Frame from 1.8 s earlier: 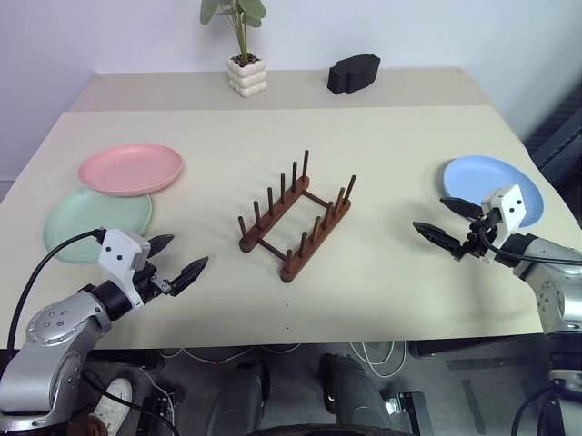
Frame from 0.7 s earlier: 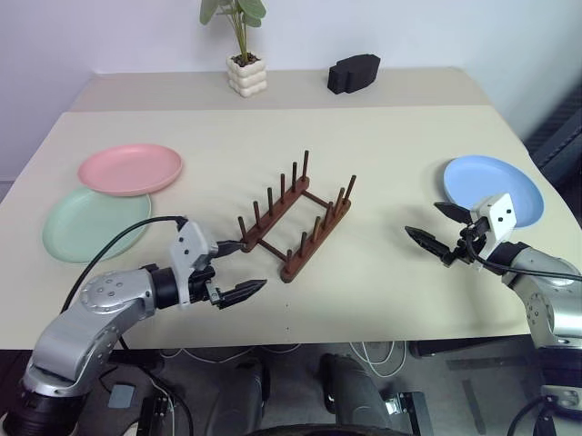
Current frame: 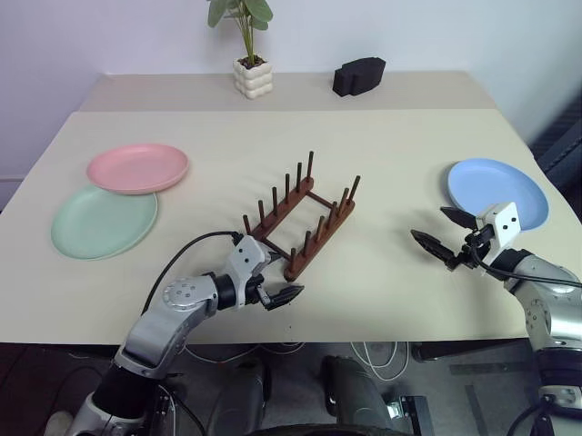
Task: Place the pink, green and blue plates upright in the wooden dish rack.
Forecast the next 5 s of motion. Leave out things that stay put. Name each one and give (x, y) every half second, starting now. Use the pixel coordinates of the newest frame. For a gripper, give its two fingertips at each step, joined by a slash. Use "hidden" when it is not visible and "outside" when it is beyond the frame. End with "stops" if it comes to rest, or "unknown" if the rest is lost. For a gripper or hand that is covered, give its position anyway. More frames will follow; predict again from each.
wooden dish rack: (301, 221) (311, 223) (321, 226) (329, 228) (330, 229) (334, 229) (336, 218) (335, 202) (333, 192) (331, 191) (328, 191)
left gripper: (283, 254)/(304, 287) (280, 253)/(295, 279) (278, 252)/(287, 270) (282, 249)/(288, 274) (274, 256)/(279, 289) (276, 278)/(278, 290) (286, 262)/(287, 265) (290, 235)/(292, 238) (278, 222)/(282, 225) (204, 233)/(224, 238) (130, 243)/(166, 251)
right gripper: (440, 208)/(410, 231) (441, 210)/(411, 232) (442, 213)/(412, 234) (446, 214)/(414, 236) (449, 227)/(421, 247) (405, 260)/(396, 268) (381, 255)/(378, 258) (375, 235)/(372, 238) (375, 224)/(372, 227) (376, 226)/(374, 229) (378, 228)/(375, 232)

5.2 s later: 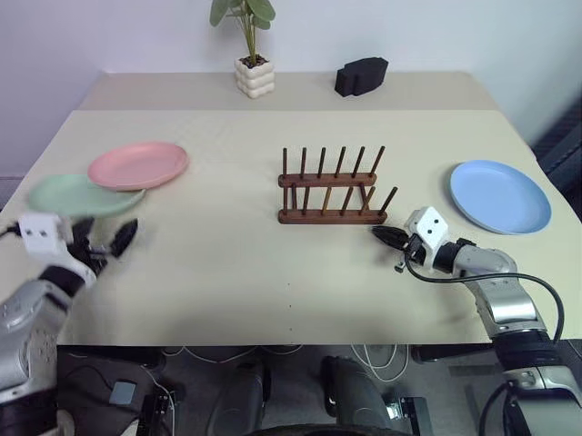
pink plate: (138, 165) (143, 167) (145, 167) (145, 167) (146, 153) (217, 106) (280, 104) (283, 106) (315, 92) (406, 51) (400, 80)
green plate: (85, 195) (74, 195) stops
left gripper: (94, 217)/(137, 219) (80, 176)/(126, 172) (69, 168)/(103, 154) (94, 179)/(102, 173) (95, 161)/(100, 156) (158, 89)/(163, 86) (222, 78)/(228, 77) (217, 80)/(231, 76) (186, 76)/(233, 68) (174, 123)/(219, 145) (228, 197)/(257, 229)
right gripper: (374, 227)/(371, 230) (374, 229)/(371, 232) (374, 228)/(371, 232) (376, 235)/(373, 239) (374, 234)/(371, 238) (343, 147)/(324, 195) (283, 150)/(277, 193) (280, 167)/(281, 173) (306, 147)/(305, 154) (396, 89)/(383, 95) (406, 92)/(400, 94)

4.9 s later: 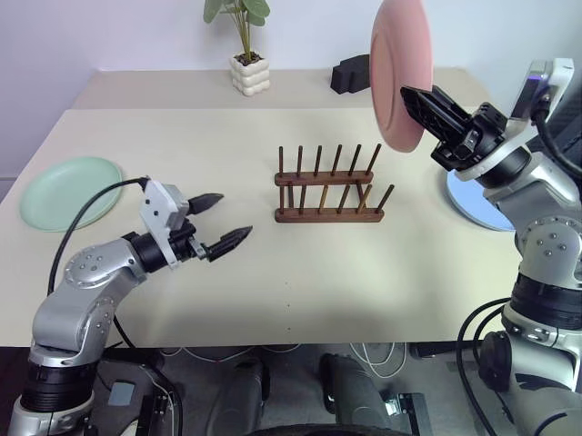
pink plate: (401, 73) (394, 110) (390, 136) (386, 151) stops
green plate: (70, 194) (70, 194) (70, 194) (70, 194) (70, 194) (70, 194) (70, 194) (73, 192) (76, 191) (91, 182) (93, 181)
left gripper: (224, 195)/(253, 227) (245, 202)/(273, 235) (251, 203)/(278, 237) (252, 203)/(278, 237) (247, 199)/(275, 232) (147, 157)/(189, 173) (25, 183)/(54, 184) (7, 224)/(30, 212) (23, 225)/(32, 221) (48, 177)/(55, 173) (11, 194)/(49, 188)
right gripper: (406, 86)/(400, 88) (404, 114)/(398, 116) (401, 133)/(395, 134) (407, 140)/(392, 139) (458, 104)/(433, 107) (412, 90)/(383, 130) (320, 142)/(306, 196) (299, 162)/(286, 217) (305, 162)/(290, 214) stops

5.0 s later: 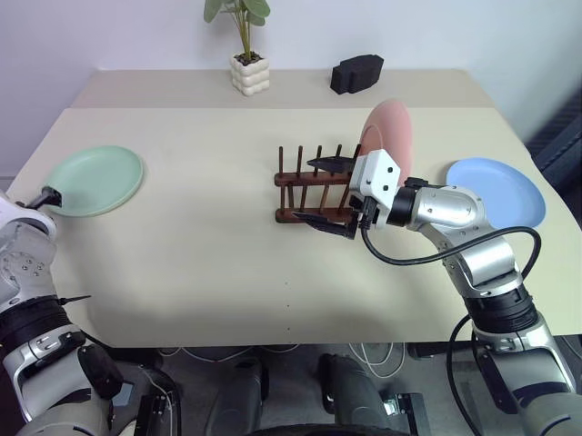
green plate: (93, 181) (91, 182) (168, 135) (245, 88) (265, 87) (275, 89) (284, 68) (289, 44) (315, 72) (337, 97) (343, 124)
left gripper: (11, 194)/(49, 188) (75, 202)/(83, 198) (131, 140)/(138, 137) (186, 78)/(193, 76) (206, 72)/(212, 70) (215, 70)/(222, 68) (133, 55)/(183, 33) (100, 120)/(153, 126) (195, 180)/(231, 205) (220, 191)/(252, 219) (226, 195)/(258, 223)
right gripper: (306, 162)/(292, 213) (306, 161)/(291, 212) (306, 146)/(291, 197) (306, 132)/(292, 183) (295, 136)/(288, 170) (283, 150)/(284, 162) (283, 132)/(282, 140) (292, 101)/(281, 108) (320, 108)/(314, 111) (341, 112)/(335, 114) (346, 129)/(340, 131)

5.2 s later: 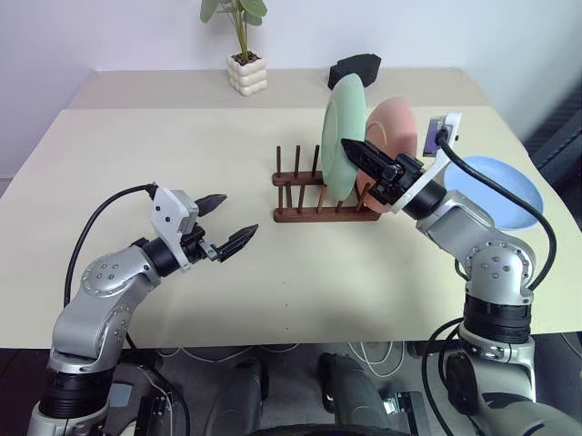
pink plate: (387, 155) (394, 157) (401, 158) stops
green plate: (344, 137) (340, 149) (338, 155) stops
blue plate: (496, 193) (496, 193) (496, 193) (496, 193) (496, 193) (493, 192) (505, 188) (539, 144) hidden (287, 51) (285, 73)
left gripper: (227, 196)/(258, 224) (228, 199)/(259, 227) (228, 202)/(259, 231) (232, 203)/(262, 232) (238, 204)/(267, 233) (243, 206)/(270, 236) (242, 211)/(269, 240) (243, 209)/(269, 240) (222, 191)/(253, 219) (195, 185)/(228, 212) (193, 187)/(226, 214)
right gripper: (346, 138)/(341, 140) (350, 143)/(337, 145) (356, 141)/(332, 144) (424, 137)/(400, 142) (515, 148)/(491, 155) (486, 202)/(463, 221) (482, 201)/(475, 209) (485, 122)/(478, 127) (401, 3)/(392, 3) (295, 47)/(288, 49) (290, 62)/(283, 64)

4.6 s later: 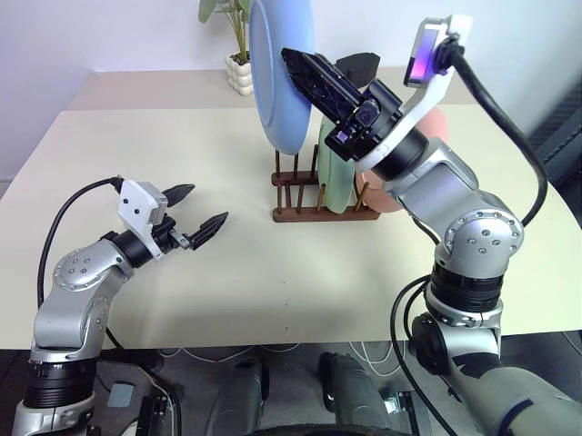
pink plate: (402, 158) (402, 158) (402, 158) (402, 158) (402, 158) (402, 158) (402, 158) (402, 158) (402, 158) (396, 157) (385, 154)
blue plate: (282, 57) (285, 76) (288, 94) (292, 114) (295, 135) (293, 163) (291, 158) stops
left gripper: (195, 185)/(228, 213) (193, 187)/(226, 214) (191, 189)/(224, 216) (190, 191)/(223, 217) (190, 191)/(223, 217) (190, 191)/(224, 217) (192, 191)/(225, 218) (196, 192)/(228, 220) (220, 198)/(249, 229) (246, 207)/(273, 241) (240, 205)/(267, 237)
right gripper: (288, 48)/(281, 50) (290, 65)/(283, 66) (292, 81)/(285, 82) (294, 97)/(288, 98) (297, 114)/(290, 114) (304, 124)/(284, 123) (312, 99)/(284, 98) (383, 66)/(350, 71) (481, 77)/(460, 88) (461, 135)/(457, 140) (428, 137)/(424, 141)

